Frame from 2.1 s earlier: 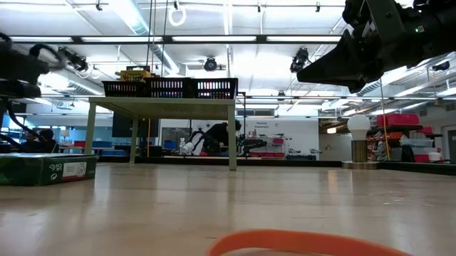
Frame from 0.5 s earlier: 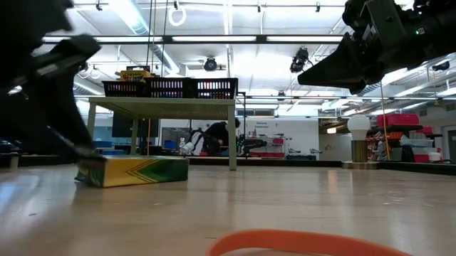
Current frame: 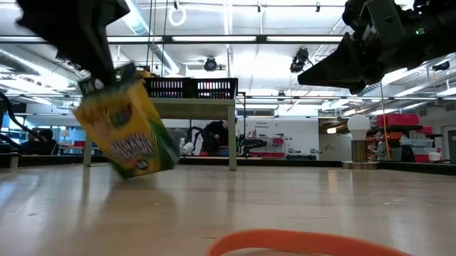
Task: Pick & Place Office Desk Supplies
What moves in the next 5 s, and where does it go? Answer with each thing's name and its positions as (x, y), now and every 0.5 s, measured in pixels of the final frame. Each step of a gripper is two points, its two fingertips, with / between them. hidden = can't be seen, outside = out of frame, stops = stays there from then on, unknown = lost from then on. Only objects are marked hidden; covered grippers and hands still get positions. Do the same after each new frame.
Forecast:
yellow and green Crayola crayon box: (126, 126) (152, 132) (156, 135) (159, 136) (158, 136) (146, 156) (139, 169) (142, 166) (147, 162) (176, 135) (186, 130)
robot's left gripper: (115, 86)/(115, 87) (147, 89)/(147, 89) (157, 95)/(154, 93) (166, 100)/(162, 96) (173, 86)/(168, 82) (167, 118)/(159, 113) (145, 121)/(136, 121) (138, 150)/(116, 170) (130, 150)/(129, 151) (164, 87)/(164, 87) (176, 76)/(176, 76)
robot's right gripper: (298, 80)/(298, 80) (298, 79)/(298, 80) (298, 80)/(298, 80) (298, 80)/(298, 80) (298, 80)/(298, 80) (299, 83)/(299, 83) (299, 84)/(299, 84) (299, 84)/(299, 84) (300, 84)/(300, 84) (273, 100)/(272, 103) (210, 126)/(215, 129)

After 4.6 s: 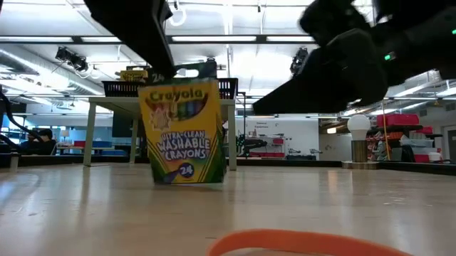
yellow and green Crayola crayon box: (183, 129) (186, 130) (190, 131) (191, 132) (191, 129) (189, 124) (179, 112) (157, 85) (135, 58) (125, 48) (126, 53)
robot's left gripper: (172, 77)/(172, 77) (177, 76)/(177, 76) (191, 73)/(191, 63) (197, 98)/(200, 86) (201, 78)/(202, 67) (199, 102)/(200, 97) (188, 95)/(187, 95) (137, 33)/(135, 33) (134, 30)/(133, 30) (129, 39)/(127, 39) (133, 46)/(132, 47)
robot's right gripper: (256, 110)/(256, 109) (202, 133)/(211, 136) (203, 146)/(206, 147) (203, 146)/(206, 147) (200, 139)/(203, 140) (201, 140)/(203, 141) (198, 131)/(201, 132) (203, 141)/(209, 142) (205, 143)/(206, 143) stops

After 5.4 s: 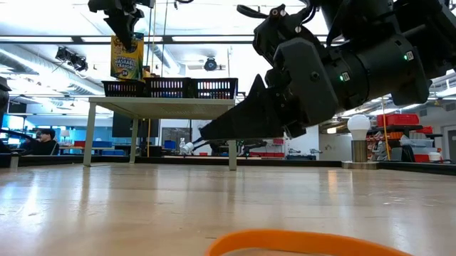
yellow and green Crayola crayon box: (127, 58) (129, 65) (130, 73) (127, 80) stops
robot's left gripper: (132, 49)/(131, 49) (135, 54)/(133, 54) (137, 65)/(134, 66) (135, 64)/(130, 66) (141, 44)/(140, 46) (182, 33)/(182, 33) (209, 35)/(209, 34) (221, 66)/(221, 66) (227, 56)/(228, 55) stops
robot's right gripper: (203, 136)/(203, 136) (203, 137)/(203, 137) (203, 137)/(203, 137) (205, 142)/(205, 142) (204, 141)/(205, 141) (255, 122)/(255, 122) (291, 113)/(291, 113) (383, 145)/(382, 145) outside outside outside

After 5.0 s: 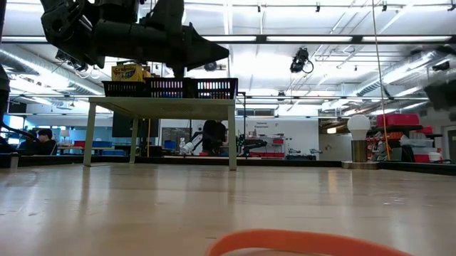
black scissors: hidden (380, 119) (320, 124) (309, 110) (280, 94) (232, 67) (182, 45) (175, 69) hidden hidden hidden
robot's left gripper: (228, 52)/(228, 52) (237, 89)/(237, 87) (278, 103)/(287, 85) (291, 110)/(308, 89) (297, 96)/(299, 94) (228, 59)/(229, 58) (184, 41)/(185, 40) (175, 72)/(177, 72) (170, 74)/(176, 74) (193, 44)/(194, 44) (182, 39)/(181, 38)
robot's right gripper: outside (386, 128)/(385, 129) (321, 130)/(321, 130) (309, 117)/(310, 117) (303, 103)/(304, 104) (299, 97)/(304, 99) (302, 102)/(303, 102) (303, 103)/(303, 103) (304, 103)/(304, 103) (304, 103)/(305, 104) (301, 96)/(301, 96)

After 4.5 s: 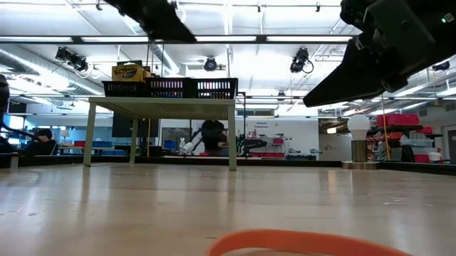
orange rubber band: (311, 250) (311, 250) (311, 250) (311, 250) (312, 250) (317, 249) (325, 244) stops
robot's left gripper: (193, 44)/(194, 44) (182, 39)/(181, 38) (180, 48)/(180, 47) (180, 50)/(180, 50) (180, 52)/(180, 51) (180, 52)/(180, 51) (180, 51)/(180, 51) (181, 54)/(181, 54) (181, 49)/(181, 49) stops
robot's right gripper: (304, 103)/(305, 104) (301, 96)/(301, 96) (336, 96)/(336, 98) (324, 104)/(319, 121) (257, 206)/(261, 198) outside (280, 229)/(280, 228) (254, 22)/(254, 23) (299, 104)/(290, 124) (331, 203)/(310, 197) outside/(296, 242)

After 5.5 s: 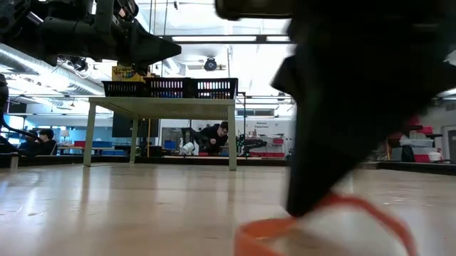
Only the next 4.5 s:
orange rubber band: (326, 235) (245, 72) (233, 52) (225, 70) hidden hidden hidden hidden hidden hidden
robot's left gripper: (181, 49)/(181, 49) (181, 49)/(181, 49) (181, 49)/(181, 48) (181, 53)/(180, 53) (174, 48)/(174, 48) (167, 42)/(167, 42) (154, 60)/(154, 60) (141, 65)/(141, 64) (135, 64)/(135, 64) (130, 73)/(130, 73)
robot's right gripper: (295, 221)/(295, 220) (239, 67)/(239, 67) (234, 49)/(234, 49) (224, 78)/(224, 78) (220, 80)/(224, 81) (220, 60)/(220, 60) (259, 57)/(259, 57) (301, 70)/(301, 70) (332, 87)/(332, 87) (345, 83)/(345, 83)

